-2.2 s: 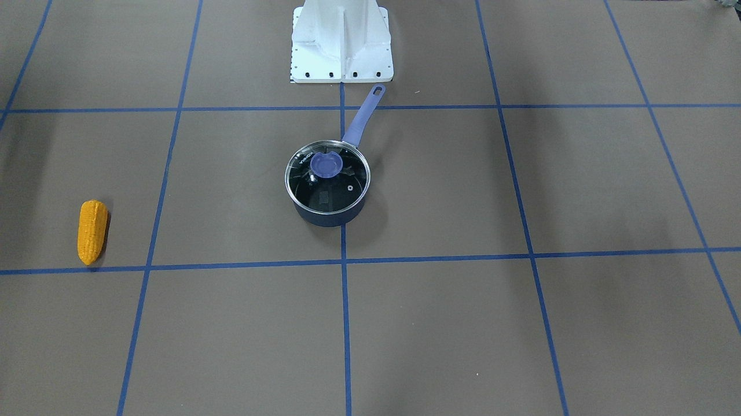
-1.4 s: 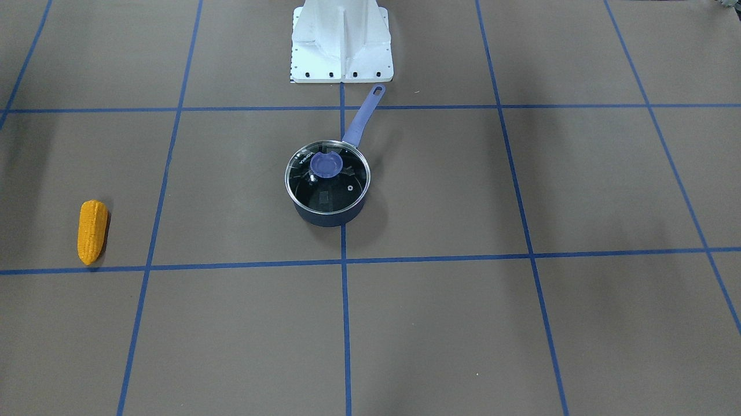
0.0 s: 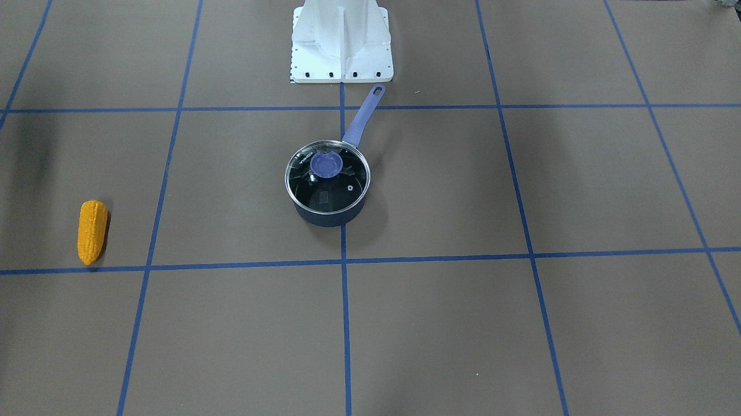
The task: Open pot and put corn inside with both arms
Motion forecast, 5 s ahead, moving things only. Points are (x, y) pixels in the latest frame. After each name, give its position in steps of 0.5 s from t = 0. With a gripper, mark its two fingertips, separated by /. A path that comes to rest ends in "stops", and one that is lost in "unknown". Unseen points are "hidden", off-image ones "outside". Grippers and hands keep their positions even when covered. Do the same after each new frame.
glass lid with blue knob: (328, 174) (328, 174) (328, 174) (328, 174) (328, 175) (328, 176) (328, 178) (327, 179) (326, 178) (324, 176) (374, 154)
robot's left gripper: outside (718, 180)/(666, 166) (534, 179)/(486, 174) (429, 164)/(382, 164) (363, 160)/(317, 162) (349, 160)/(304, 166) (350, 161)/(305, 168) (346, 164)/(302, 170) (338, 168)/(305, 172) (338, 165)/(307, 168) (379, 139)/(347, 139)

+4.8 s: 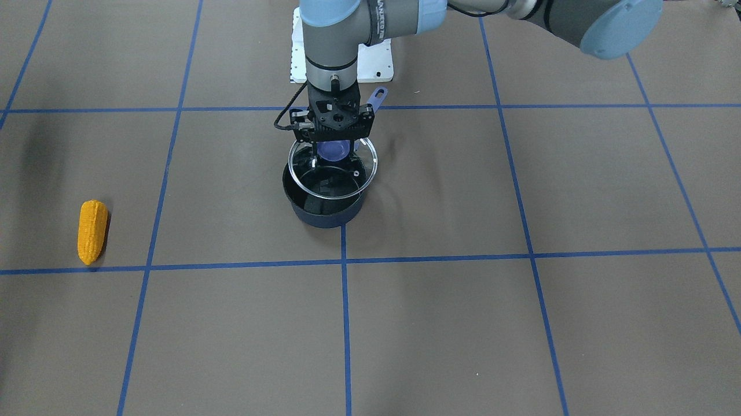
glass lid with blue knob: (332, 163) (421, 145) (492, 141) (552, 144) (568, 147) (567, 150) stops
robot's left gripper: (349, 152)/(317, 154) (431, 134)/(398, 132) (518, 128)/(487, 124) (579, 134)/(550, 128) (588, 149)/(561, 140) (586, 152)/(560, 143) (596, 153)/(559, 141) (660, 159)/(617, 148) outside/(698, 142) outside outside
robot's right gripper: outside outside outside outside outside outside outside outside outside outside (79, 224)/(28, 231)

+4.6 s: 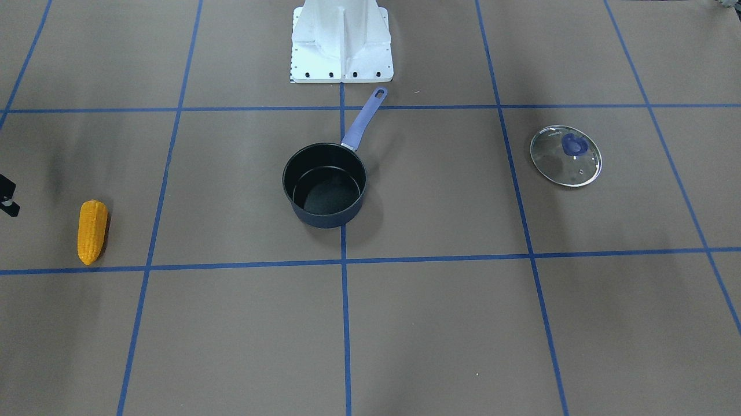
yellow corn cob: (91, 231) (91, 232) (91, 233) (92, 233) (104, 234) (123, 232) (202, 211) (282, 189) (314, 184) (321, 187) (323, 188)
robot's right gripper: (14, 216)/outside (93, 229)/(44, 235) (103, 240)/(56, 246) (99, 237)/(60, 243) (104, 238)/(85, 241) (133, 238)/(114, 242) (222, 225)/(202, 227) (309, 193)/(291, 191) (326, 186)/(309, 184) (331, 185)/(303, 182) (332, 189)/(289, 185)

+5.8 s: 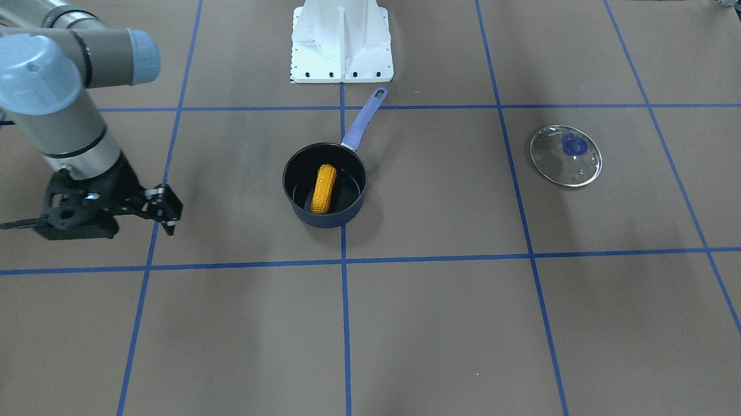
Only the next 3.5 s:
robot's right gripper: (165, 235)/(109, 238) outside outside outside stops

